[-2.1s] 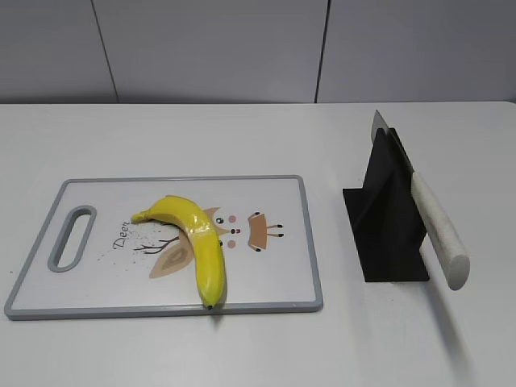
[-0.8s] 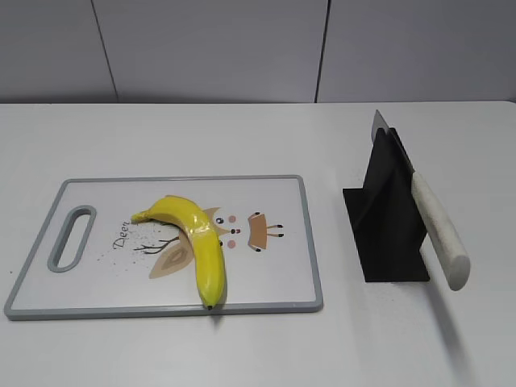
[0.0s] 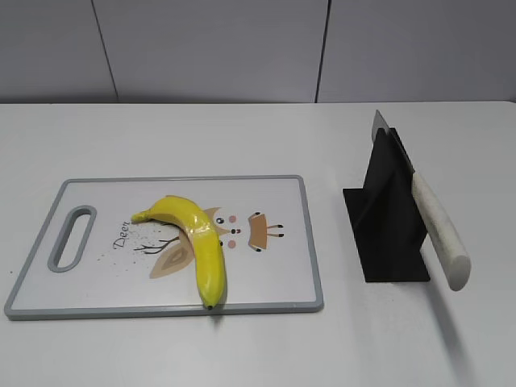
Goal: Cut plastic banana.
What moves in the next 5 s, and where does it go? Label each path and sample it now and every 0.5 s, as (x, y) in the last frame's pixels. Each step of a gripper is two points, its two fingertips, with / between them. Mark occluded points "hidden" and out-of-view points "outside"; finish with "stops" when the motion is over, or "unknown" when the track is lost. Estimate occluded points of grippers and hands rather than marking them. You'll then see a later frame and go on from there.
white-handled kitchen knife: (418, 195) (418, 195) (418, 195) (418, 195) (431, 169) (444, 142) (439, 94) (373, 63) (276, 97) (222, 137) (224, 146)
robot's left gripper: outside outside outside outside outside outside outside outside outside/(13, 65) (115, 110)/(118, 151) (131, 150)/(131, 152)
robot's right gripper: outside outside (426, 235)/(488, 232) (403, 253)/(450, 255) (414, 258)/(433, 259) (431, 221)/(451, 223) (455, 131)/(476, 132) (411, 100)/(424, 91) (337, 123)/(340, 112) (305, 149)/(303, 137) (299, 155)/(297, 144)

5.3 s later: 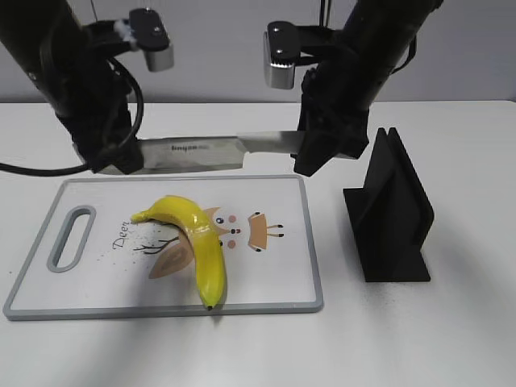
white-handled kitchen knife: (226, 152) (232, 214) (227, 208) (227, 142) (245, 125) (289, 97) (322, 70) (377, 80) (442, 117) (444, 147) (432, 154)
robot's left gripper: (136, 164)/(136, 166) (155, 244)/(155, 245) (153, 237)/(153, 239) (124, 144)/(124, 145) (129, 112)/(137, 143) (98, 48)/(127, 90) outside outside outside stops
robot's right gripper: (297, 173)/(296, 162) (300, 228)/(299, 218) (299, 223)/(299, 212) (301, 137)/(301, 124) (312, 135)/(312, 123) (330, 128)/(333, 117) (346, 81)/(359, 75) (380, 105)/(397, 105) (454, 156)/(475, 158) (448, 180)/(468, 183) (430, 196)/(450, 198)

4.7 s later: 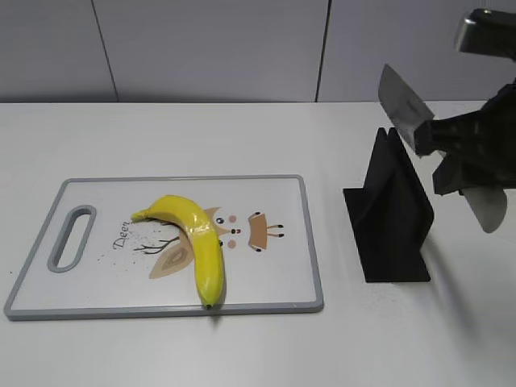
white-handled kitchen knife: (440, 148) (425, 158) (428, 140) (437, 160) (443, 161) (446, 156) (439, 164) (427, 195) (420, 201) stops
robot's right gripper: (440, 185)/(459, 187) (425, 205)/(444, 206) (425, 183)/(444, 186) (437, 205)/(457, 207) (445, 207)/(464, 208) (444, 201)/(464, 202) (438, 210)/(457, 211) (429, 242)/(448, 243) (395, 218)/(458, 221) (468, 222)/outside outside

